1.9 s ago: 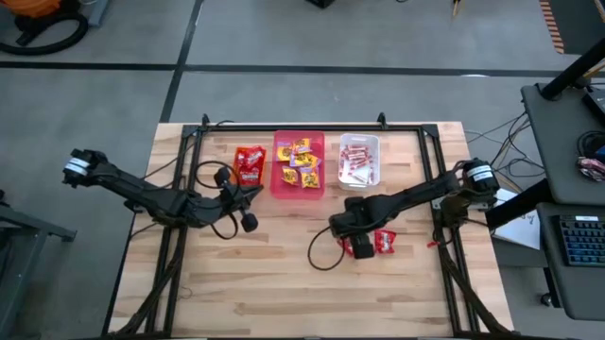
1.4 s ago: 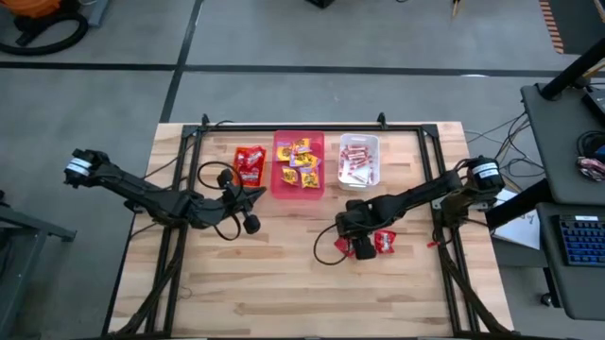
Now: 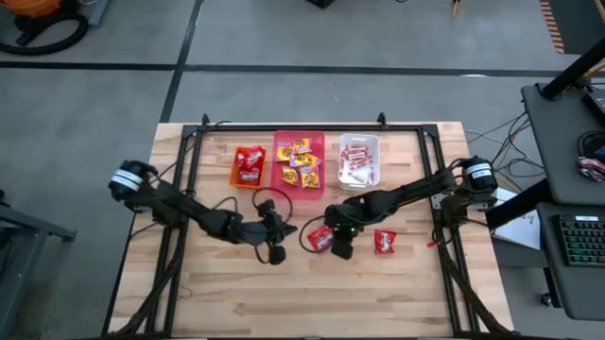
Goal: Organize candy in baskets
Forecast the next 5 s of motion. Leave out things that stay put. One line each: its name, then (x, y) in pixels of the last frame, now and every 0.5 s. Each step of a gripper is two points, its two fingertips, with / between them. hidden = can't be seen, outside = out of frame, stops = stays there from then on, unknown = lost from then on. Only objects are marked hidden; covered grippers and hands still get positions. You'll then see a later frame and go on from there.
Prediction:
red candy packet: (321, 237) (322, 237) (321, 238) (320, 239) (320, 240) (319, 239) (324, 230) (325, 211) (307, 201) (290, 193) (283, 193)
robot's left gripper: (296, 229)/(296, 229) (311, 240)/(311, 240) (310, 242)/(310, 242) (309, 242)/(309, 242) (310, 242)/(310, 242) (310, 242)/(310, 242) (308, 240)/(308, 240) (298, 224)/(298, 224) (284, 207)/(284, 207) (270, 199)/(271, 205) (273, 188)/(277, 199)
robot's right gripper: (335, 240)/(335, 239) (333, 243)/(337, 232) (323, 239)/(329, 229) (321, 241)/(325, 233) (319, 240)/(320, 236) (317, 242)/(318, 239) (321, 237)/(321, 237) (330, 208)/(330, 208) (318, 177)/(318, 176) (295, 189)/(295, 188) (286, 189)/(286, 189)

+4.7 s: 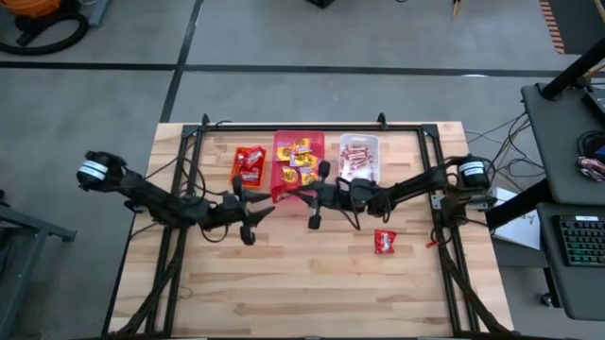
red candy packet: (285, 192) (282, 194) (281, 193) (260, 173) (251, 168) stops
robot's left gripper: (273, 197)/(275, 207) (279, 192)/(282, 202) (285, 192)/(285, 193) (263, 170)/(263, 170) (249, 168)/(249, 168) (247, 168)/(250, 171) (242, 165)/(248, 170) (246, 161)/(251, 167) (266, 176)/(269, 184) stops
robot's right gripper: (288, 188)/(288, 188) (286, 190)/(286, 189) (286, 191)/(287, 187) (299, 180)/(301, 175) (299, 182)/(302, 177) (300, 183)/(303, 178) (303, 186)/(305, 180) (309, 202)/(310, 197) (351, 231)/(353, 226) (390, 242)/(397, 234) (380, 249)/(390, 241)

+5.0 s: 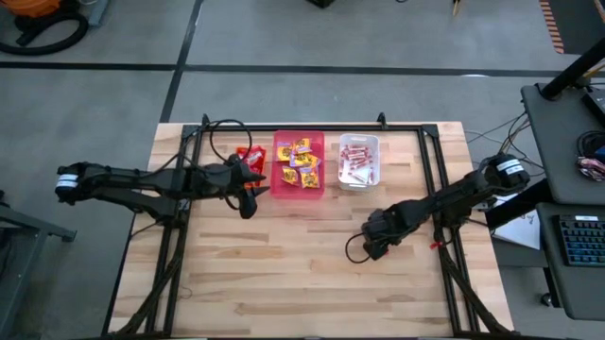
red candy packet: (379, 241) hidden (359, 231) (322, 213) (294, 197) (272, 184) (249, 172) stops
robot's left gripper: (266, 179)/(269, 187) (266, 179)/(269, 188) (267, 179)/(270, 187) (267, 179)/(270, 187) (250, 167)/(252, 176) (234, 161)/(237, 170) (234, 165)/(237, 173) (234, 182)/(235, 191) (236, 203)/(234, 213) (240, 205)/(238, 214) (242, 196)/(242, 205)
robot's right gripper: (380, 249)/(390, 241) (374, 240)/(379, 235) (370, 236)/(370, 235) (332, 229)/(332, 229) (286, 176)/(286, 175) (257, 158)/(257, 158) (253, 163)/(255, 158) (253, 184)/(253, 179) (299, 194)/(298, 190) (342, 198)/(342, 193) (371, 195)/(371, 190)

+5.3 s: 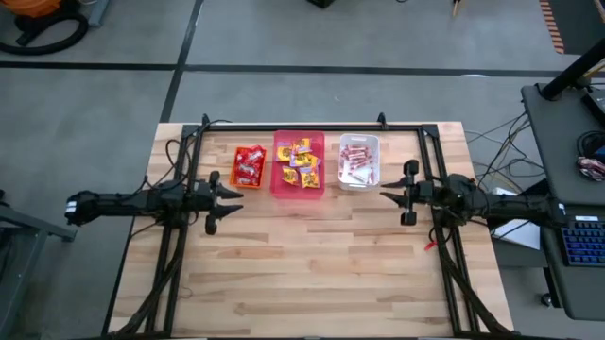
robot's right gripper: (376, 194)/(376, 189) (376, 200)/(376, 196) (376, 201)/(376, 196) (380, 196)/(380, 192) (382, 208)/(381, 202) stops

